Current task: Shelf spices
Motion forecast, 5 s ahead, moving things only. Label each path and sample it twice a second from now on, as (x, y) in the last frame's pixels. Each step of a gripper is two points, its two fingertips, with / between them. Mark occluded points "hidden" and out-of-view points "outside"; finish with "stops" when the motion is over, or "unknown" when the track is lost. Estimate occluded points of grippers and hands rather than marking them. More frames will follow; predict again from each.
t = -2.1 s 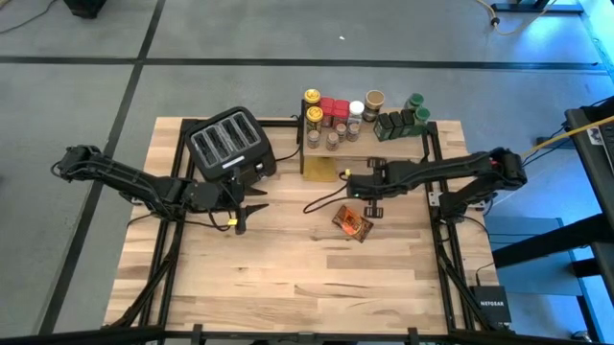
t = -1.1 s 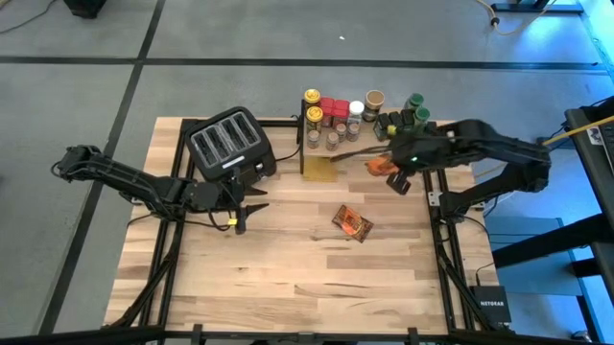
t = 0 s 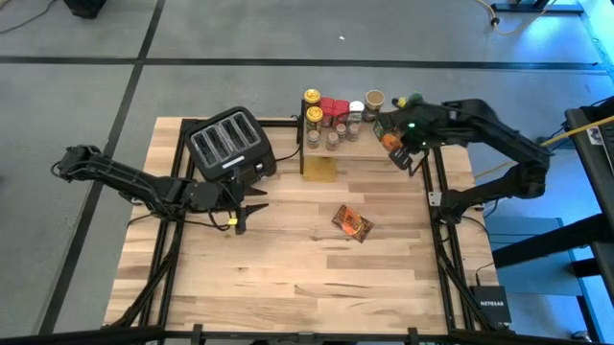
orange spice packet: (395, 144) (408, 148) (409, 147) (410, 146) (413, 147) (417, 144) stops
orange spice packet: (352, 223) (352, 223) (352, 223) (352, 223) (352, 223) (352, 223) (352, 223) (352, 223) (351, 223) (343, 221) (331, 225)
robot's right gripper: (402, 139)/(402, 139) (417, 141)/(417, 141) (421, 137)/(422, 136) (418, 135)/(419, 135) (422, 138)/(424, 136) (412, 135)/(420, 128) (378, 172)/(385, 164) (373, 213)/(377, 204) (360, 224)/(363, 216) (350, 225)/(354, 217) (336, 228)/(339, 219)

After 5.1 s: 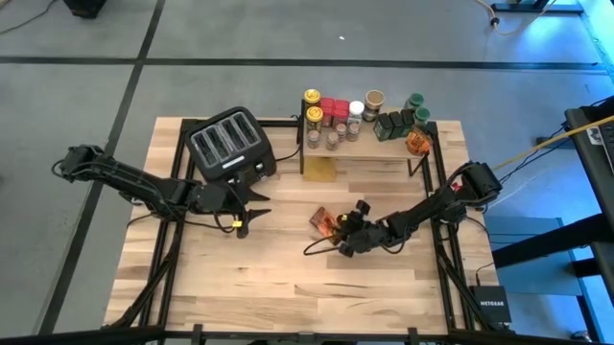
robot's left gripper: (270, 200)/(271, 210) (274, 201)/(275, 211) (290, 200)/(291, 209) (310, 204)/(312, 213) (310, 206)/(311, 215) stops
robot's right gripper: (334, 229)/(338, 220) (324, 236)/(326, 226) (334, 239)/(336, 230) (336, 240)/(338, 230) (336, 247)/(336, 237) (338, 246)/(339, 232) (343, 249)/(343, 234) (342, 245)/(343, 231) (342, 246)/(345, 232) (347, 241)/(355, 230) (340, 244)/(348, 234)

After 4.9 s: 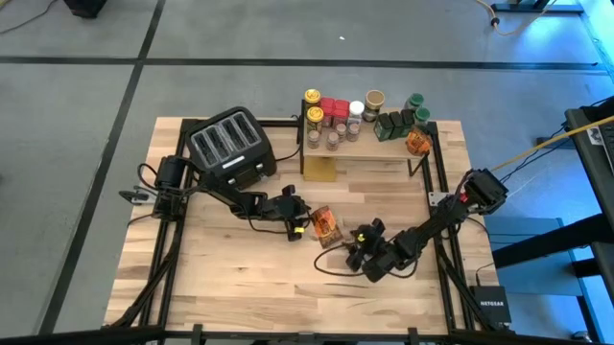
orange spice packet: (326, 226) (326, 226) (325, 226) (330, 220) (340, 219) (342, 225) (330, 244) (322, 245) (324, 237) (337, 222) (357, 235)
robot's left gripper: (309, 211)/(310, 219) (310, 211)/(311, 219) (310, 211)/(311, 219) (308, 212)/(309, 221) (298, 205)/(299, 215) (307, 206)/(308, 216) (322, 205)/(323, 215) (324, 221)/(324, 230) (323, 223)/(323, 232) (301, 211)/(301, 220) (300, 217)/(299, 227)
robot's right gripper: (343, 242)/(351, 231) (335, 240)/(343, 231) (334, 236)/(339, 231) (334, 234)/(334, 233) (350, 212)/(350, 212) (354, 231)/(354, 231) (339, 247)/(339, 246) (331, 238)/(331, 238) (323, 223)/(323, 222) (347, 211)/(347, 211) (354, 242)/(354, 241)

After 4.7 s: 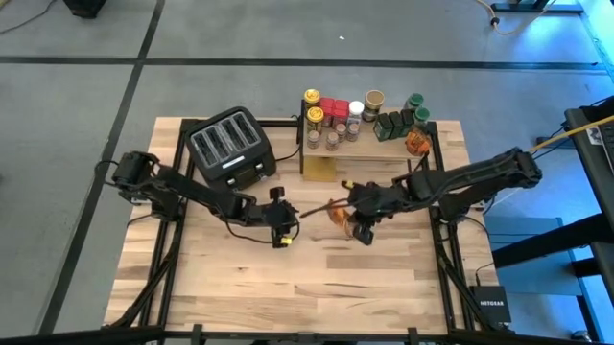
orange spice packet: (342, 217) (366, 247) (350, 257) (338, 268) (338, 269) (338, 273) (338, 277) (339, 279) (339, 279) (335, 272) (325, 266)
robot's left gripper: (300, 212)/(300, 222) (302, 218)/(302, 228) (304, 221)/(304, 230) (305, 222)/(305, 232) (319, 244)/(317, 253) (321, 261)/(319, 270) (319, 263)/(318, 273) (320, 264)/(318, 273) (321, 264)/(319, 273) (315, 260)/(313, 269) (301, 250)/(298, 260)
robot's right gripper: (349, 219)/(349, 218) (365, 251)/(366, 251) (360, 250)/(361, 249) (348, 251)/(353, 245) (359, 264)/(361, 253) (356, 268)/(358, 257) (356, 281)/(356, 270) (362, 287)/(361, 275) (353, 283)/(352, 272) (347, 267)/(347, 265) (336, 265)/(336, 265)

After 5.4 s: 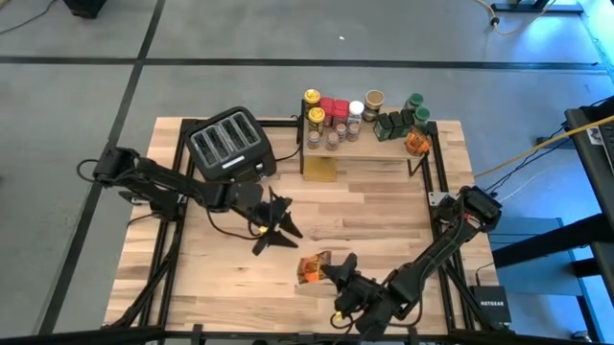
orange spice packet: (315, 267) (305, 265) (295, 263) (288, 259) (291, 249) (295, 241) (300, 240) (305, 240) (310, 241) (314, 239) (339, 217)
robot's left gripper: (302, 238)/(298, 247) (299, 246)/(294, 254) (296, 254)/(290, 262) (293, 259)/(288, 265) (295, 253)/(295, 253) (300, 240)/(300, 240) (304, 238)/(304, 239) (310, 240)/(310, 241) (314, 242)/(314, 243) (314, 242)/(313, 244) (301, 227)/(299, 239)
robot's right gripper: (323, 269)/(323, 268) (307, 277)/(307, 277) (298, 272)/(298, 272) (294, 258)/(294, 258) (300, 253)/(300, 252) (327, 276)/(335, 263) (346, 272)/(353, 257) (334, 264)/(341, 251) (317, 256)/(325, 241) (317, 244)/(318, 243) (344, 226)/(345, 225)

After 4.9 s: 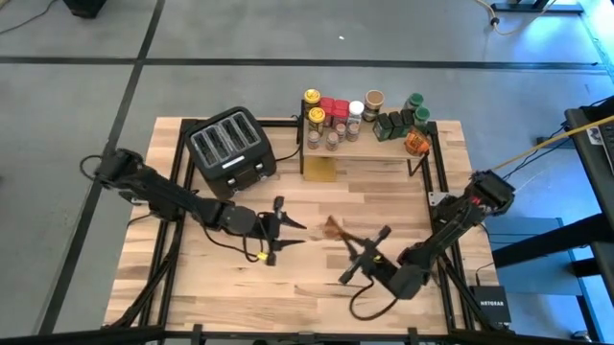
orange spice packet: (333, 229) (366, 171) (382, 163) (397, 155) (406, 150) stops
robot's left gripper: (308, 230)/(306, 241) (280, 223)/(279, 235) stops
robot's right gripper: (337, 233)/(337, 233) (368, 179)/(369, 179) (392, 147)/(392, 147) (404, 147)/(405, 147) (406, 148)/(406, 147) (409, 144)/(410, 144) (409, 142)/(412, 141) (407, 143)/(414, 140) (404, 139)/(411, 135) (391, 174)/(396, 170) (400, 161)/(401, 161)

